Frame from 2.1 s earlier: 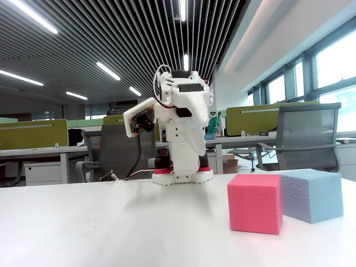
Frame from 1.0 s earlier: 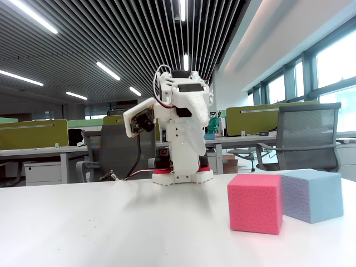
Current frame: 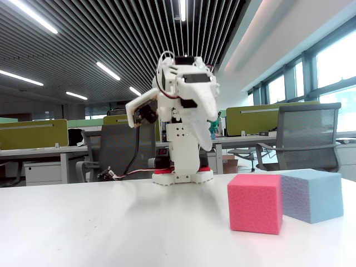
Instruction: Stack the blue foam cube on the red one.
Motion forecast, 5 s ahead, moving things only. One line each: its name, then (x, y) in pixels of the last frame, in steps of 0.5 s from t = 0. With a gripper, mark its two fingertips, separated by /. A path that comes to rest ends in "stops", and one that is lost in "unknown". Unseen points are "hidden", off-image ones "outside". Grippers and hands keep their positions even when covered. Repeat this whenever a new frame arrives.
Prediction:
blue foam cube: (310, 195) (310, 195) (310, 195) (311, 195) (313, 196) (310, 189) (288, 81) (271, 109) (254, 136) (241, 159) (242, 159)
white robot gripper: (208, 149)/(214, 119) (243, 134)/(271, 100) (268, 154)/(314, 135) (281, 170)/(331, 164) (288, 182)/(335, 187) (288, 176)/(331, 181) (256, 83)/(298, 60) (247, 107)/(279, 92) (238, 131)/(260, 124) (230, 149)/(245, 147) (231, 140)/(249, 134)

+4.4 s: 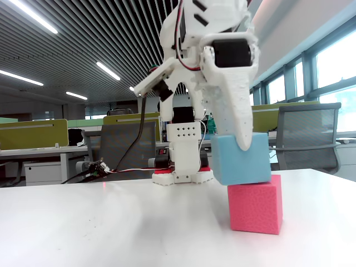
white robot gripper: (230, 151)/(245, 149) (231, 142)/(248, 137) (232, 133)/(251, 124) (207, 125)/(215, 109) (187, 120)/(187, 99) (188, 127)/(187, 111) (189, 134)/(188, 123) (189, 139)/(189, 132) (189, 140)/(189, 129) (190, 140)/(190, 127) (190, 140)/(190, 125)

